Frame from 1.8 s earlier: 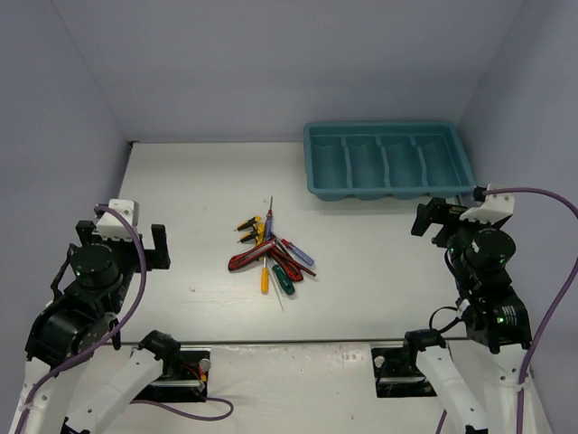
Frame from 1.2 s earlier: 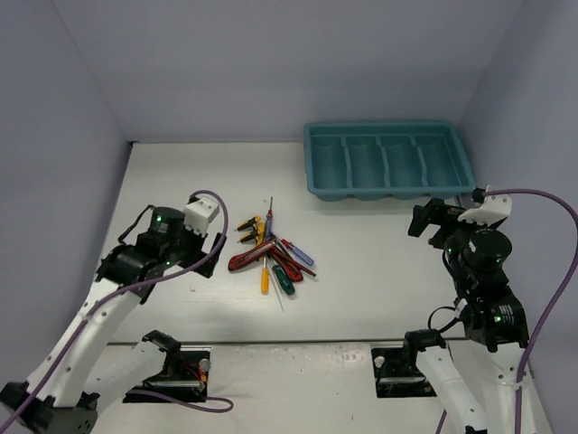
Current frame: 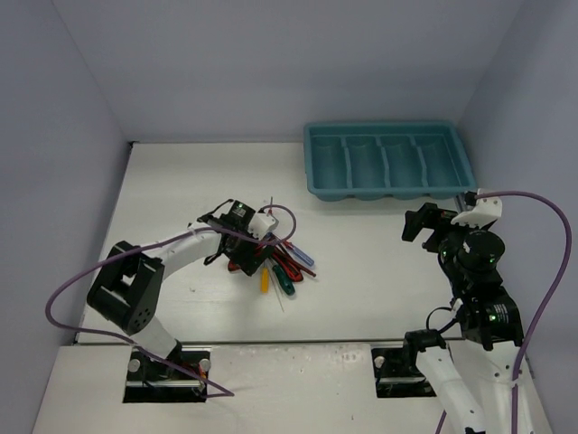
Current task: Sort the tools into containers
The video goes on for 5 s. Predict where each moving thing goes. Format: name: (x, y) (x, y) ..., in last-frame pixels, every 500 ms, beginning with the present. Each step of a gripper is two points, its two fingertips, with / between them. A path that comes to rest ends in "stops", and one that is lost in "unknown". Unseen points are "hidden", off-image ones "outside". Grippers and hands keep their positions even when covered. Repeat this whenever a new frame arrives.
red and black utility knife: (252, 255) (251, 258) (249, 252) (282, 185) (314, 158) (327, 164) (329, 170) stops
robot's left gripper: (235, 252)/(255, 270) (242, 254)/(255, 269) (247, 259)/(252, 265) (272, 197)/(280, 201) (324, 157)/(331, 156) (320, 159)/(340, 157) (260, 135)/(289, 137) (191, 238)/(221, 240) (181, 241)/(212, 243) (185, 244)/(215, 247) (186, 244)/(216, 248)
robot's right gripper: (408, 211)/(444, 217) (409, 211)/(446, 218) (410, 211)/(446, 218) (410, 212)/(446, 219) (407, 211)/(442, 219) (398, 220)/(431, 225) (373, 227)/(397, 227) (321, 261)/(330, 258) (296, 268)/(301, 266) (292, 272)/(296, 271) (289, 274)/(298, 270)

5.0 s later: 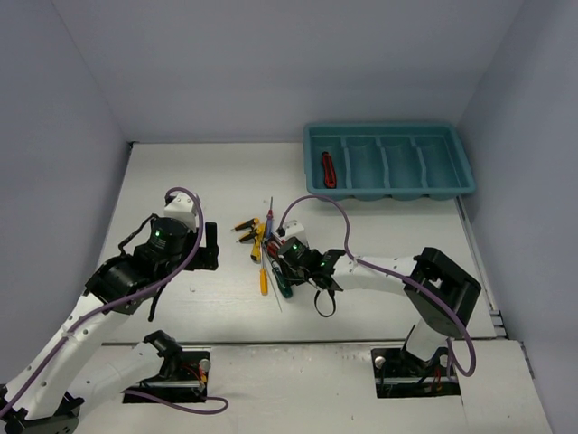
red and black utility knife: (284, 262) (285, 260) (285, 238) hidden (322, 170) stops
yellow utility knife: (258, 242) (257, 241) (256, 241) (256, 241) (256, 241) (256, 241) (256, 241) hidden hidden (262, 231) hidden
larger blue and red screwdriver: (294, 250) (303, 241) hidden hidden (322, 222) stops
yellow and black T-handle hex key: (258, 246) (256, 245) (255, 244) (255, 244) (255, 244) hidden hidden hidden hidden (268, 229) (268, 229)
large copper-brown hex key: (291, 259) hidden hidden hidden (303, 243) stops
robot's left gripper: (186, 244)/(216, 248) (186, 244)/(216, 248) (185, 244)/(215, 248) (185, 245)/(215, 249) (187, 250)/(217, 254) (211, 252)/(235, 255) (241, 254)/(259, 257) (248, 245)/(267, 247) (253, 242)/(270, 244) (246, 226)/(269, 229) (243, 237)/(263, 240)
robot's right gripper: (289, 274)/(298, 270) (289, 271)/(298, 268) (293, 254)/(297, 252) (352, 155)/(357, 156) (331, 176)/(337, 176) (335, 158)/(352, 159) (369, 186)/(391, 188) (375, 202)/(398, 204) stops

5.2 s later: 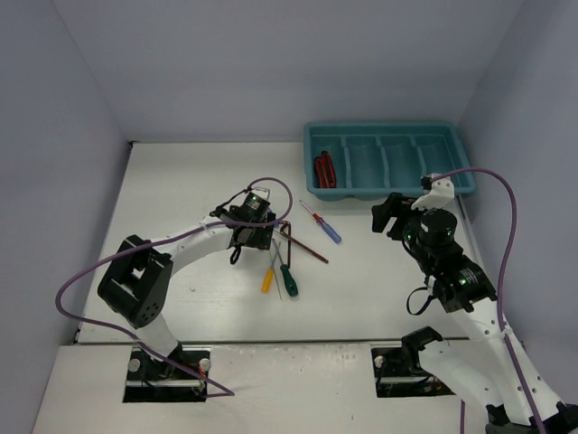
yellow utility knife: hidden (266, 231) hidden hidden hidden (243, 248) (230, 255) (228, 244) (274, 167) (322, 155) (333, 156)
orange-handled screwdriver: (271, 269) (271, 269) (272, 269) (273, 269) (272, 276) (270, 294) (263, 295) stops
yellow and black T-handle hex key: (263, 256) (263, 256) (267, 255) (267, 255) (266, 260) (263, 272) stops
robot's left gripper: (242, 239)/(262, 243) (244, 244)/(264, 248) (248, 245)/(268, 247) (257, 241)/(265, 241) (244, 244)/(250, 245) (231, 260)/(237, 261) (216, 265)/(222, 267) (210, 257)/(216, 259) (266, 181)/(272, 181) (323, 161)/(329, 160) (322, 161)/(335, 157)
robot's right gripper: (375, 208)/(398, 210) (375, 209)/(398, 212) (376, 210)/(399, 213) (377, 211)/(400, 214) (377, 211)/(400, 214) (372, 211)/(395, 214) (369, 210)/(392, 214) (369, 210)/(393, 213) (379, 210)/(400, 216) (376, 212)/(396, 218) (372, 217)/(393, 222)

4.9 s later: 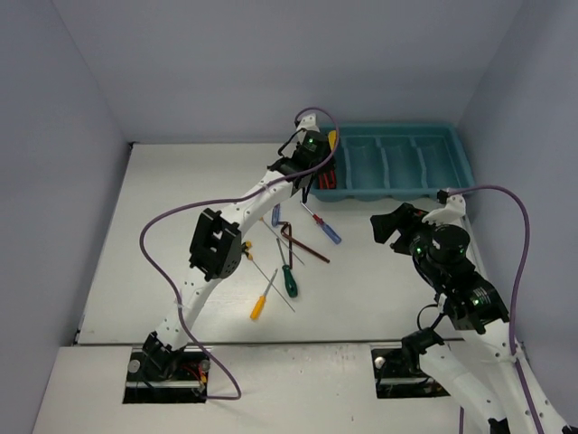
yellow utility knife: (332, 151) (336, 170) (337, 174) (337, 174) (337, 174) (337, 174) hidden (337, 174) stops
larger blue and red screwdriver: (322, 222) (322, 222) hidden hidden (322, 222) (313, 228) (316, 177) hidden (363, 168) hidden (364, 170)
robot's left gripper: (326, 162)/(332, 160) (313, 153)/(335, 151) (200, 189)/(232, 190) (173, 253)/(205, 253) (176, 258)/(208, 258) stops
robot's right gripper: (373, 216)/(393, 222) (365, 217)/(386, 220) (312, 237)/(329, 232) (297, 246)/(311, 242) (326, 231)/(339, 227) (320, 236)/(322, 235) (304, 214)/(308, 213) (373, 146)/(377, 146) (361, 175)/(373, 175) (313, 149)/(327, 149) (272, 208)/(284, 207)

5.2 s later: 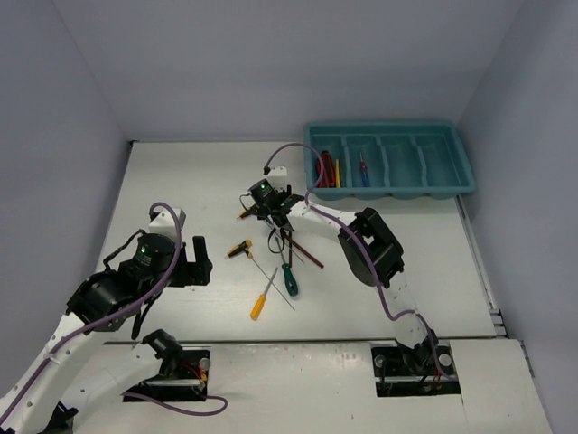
orange-handled screwdriver: (264, 295) (264, 295) (264, 295) (264, 295) (264, 295) (264, 295) (262, 294) (261, 289) (276, 227) (309, 189) (313, 176)
robot's left gripper: (180, 263)/(211, 265) (179, 266)/(210, 268) (179, 261)/(210, 264) (180, 255)/(212, 257) (192, 258)/(223, 264) (229, 284)/(256, 294) (249, 305)/(262, 310) (251, 306)/(254, 307) (275, 240)/(278, 240) (309, 204)/(311, 204) (313, 197)/(315, 197)
robot's right gripper: (269, 211)/(280, 211) (273, 205)/(276, 205) (314, 142)/(318, 142) (356, 164)/(360, 164) (350, 161)/(368, 162) (365, 170)/(387, 174) (372, 194)/(393, 199) (372, 194)/(393, 200) (350, 192)/(370, 196) (305, 183)/(323, 184) (307, 181)/(318, 181)

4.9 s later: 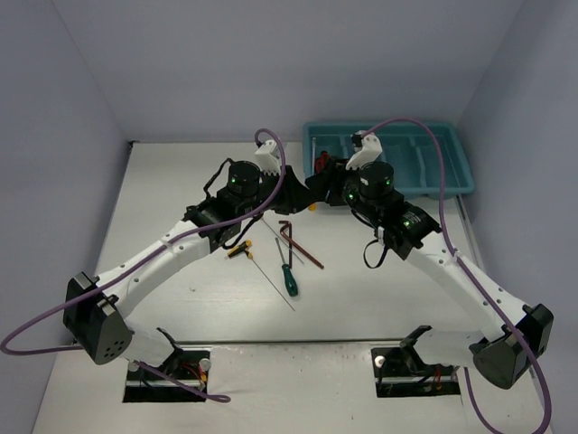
orange-handled screwdriver: (312, 175) (315, 176) (334, 168) (368, 155) (356, 168) hidden (356, 170) stops
robot's left gripper: (313, 197)/(315, 197) (314, 198)/(316, 198) (283, 209)/(306, 211) (206, 252)/(236, 255) (186, 268)/(217, 268) (194, 268)/(226, 271) (194, 261)/(227, 268) (193, 261)/(226, 267) stops
robot's right gripper: (308, 181)/(320, 181) (310, 183)/(311, 183) (342, 162)/(345, 163) (367, 157)/(370, 158) (359, 165)/(370, 165) (313, 175)/(334, 171) (281, 283)/(302, 274) (290, 287)/(302, 283) (280, 260)/(288, 257) (352, 154)/(360, 154) (358, 180)/(364, 180)

